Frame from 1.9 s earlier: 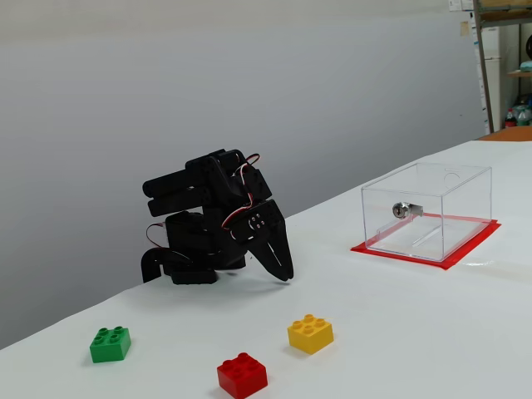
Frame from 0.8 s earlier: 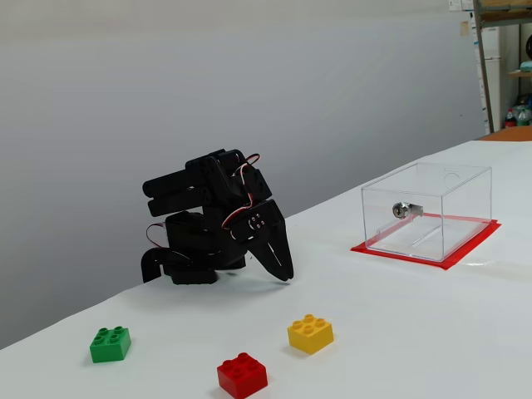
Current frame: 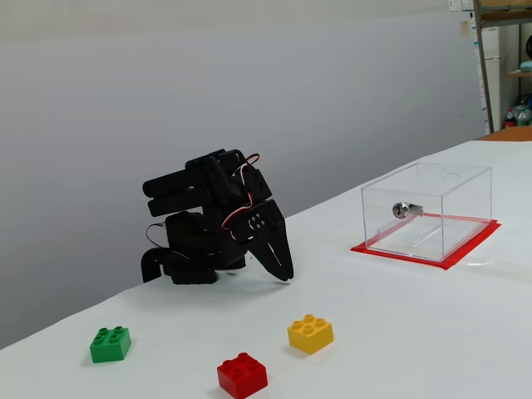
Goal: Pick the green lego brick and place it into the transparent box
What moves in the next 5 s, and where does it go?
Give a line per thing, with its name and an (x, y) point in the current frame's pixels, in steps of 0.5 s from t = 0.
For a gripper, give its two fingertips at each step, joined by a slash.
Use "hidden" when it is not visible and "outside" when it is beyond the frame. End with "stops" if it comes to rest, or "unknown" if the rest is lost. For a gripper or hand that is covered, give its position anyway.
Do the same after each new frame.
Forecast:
gripper: (291, 276)/(290, 277) (291, 276)/(290, 277) (294, 274)/(292, 275) (273, 257)/(271, 258) (218, 253)/(215, 254) (177, 273)/(174, 273) (153, 276)/(151, 276) (127, 295)/(124, 295) (117, 308)/(101, 306) (127, 316)/(86, 313) (129, 333)/(88, 331)

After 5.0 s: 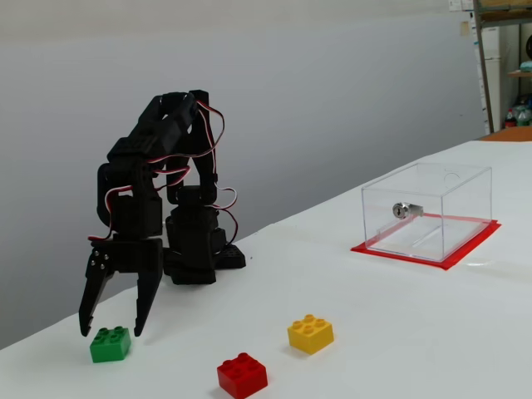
green lego brick: (111, 345) (111, 345) (111, 343) (117, 326) (140, 266) (218, 205) (283, 160) (324, 126) (348, 124) (389, 141) (411, 150)
gripper: (129, 333)/(88, 331) (132, 341)/(91, 340) (130, 344)/(104, 343) (126, 333)/(100, 332) (154, 283)/(128, 283) (232, 227)/(205, 230) (297, 182)/(280, 187) (329, 144)/(328, 147) (343, 139)/(350, 141) (377, 153)/(385, 156) (394, 159)/(405, 161)

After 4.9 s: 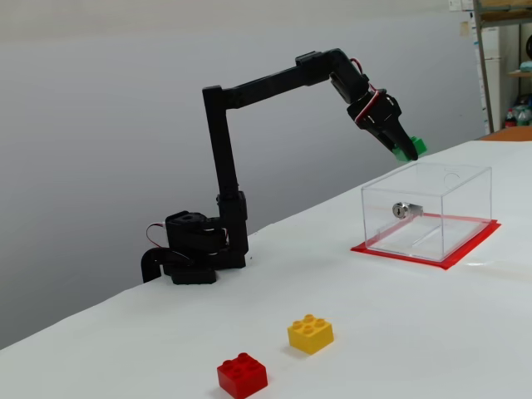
green lego brick: (410, 149) (415, 156) (425, 201) (434, 231) stops
gripper: (391, 159)/(402, 161) (397, 167)/(408, 169) (397, 166)/(410, 169) (397, 165)/(418, 170) (396, 149)/(400, 149) (380, 107)/(380, 107) (344, 125)/(344, 125) (302, 158)/(302, 158) (301, 225)/(301, 225) (307, 272)/(307, 272) (292, 278)/(292, 278)

